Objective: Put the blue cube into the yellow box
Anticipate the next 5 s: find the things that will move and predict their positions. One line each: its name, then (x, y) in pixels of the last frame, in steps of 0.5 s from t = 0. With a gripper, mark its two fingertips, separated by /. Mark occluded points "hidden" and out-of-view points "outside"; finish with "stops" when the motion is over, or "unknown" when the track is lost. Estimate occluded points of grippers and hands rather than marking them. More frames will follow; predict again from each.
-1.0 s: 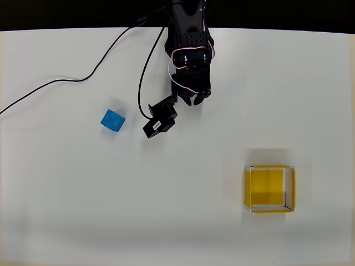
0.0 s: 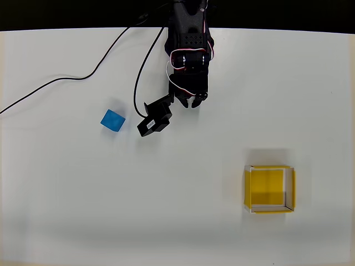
blue cube: (113, 120) (113, 120) (113, 120) (113, 120) (113, 120) (113, 120) (110, 120) (108, 119) (141, 147) (182, 176) (234, 186)
black robot gripper: (187, 108)/(192, 108) (156, 117)/(181, 125) (114, 116)/(149, 133) (89, 109)/(125, 130) (88, 112)/(123, 133) (95, 112)/(125, 132) (96, 115)/(119, 131) (99, 118)/(115, 130) (131, 149)/(149, 155) (172, 181)/(194, 181) (226, 195)/(247, 185)

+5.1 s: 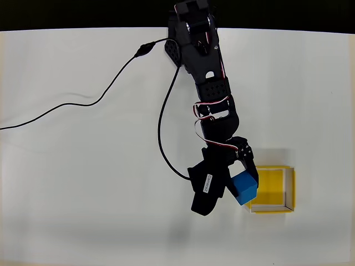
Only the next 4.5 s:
blue cube: (244, 188) (262, 190) (264, 190) (268, 194) (268, 199) stops
black robot gripper: (237, 197)/(257, 186) (257, 199)/(275, 187) (258, 199)/(277, 187) (263, 200)/(287, 185) (256, 205)/(271, 198) (210, 168)/(220, 166) (195, 131)/(205, 130) (191, 109)/(200, 108) (191, 106)/(201, 105) (191, 106)/(201, 105)

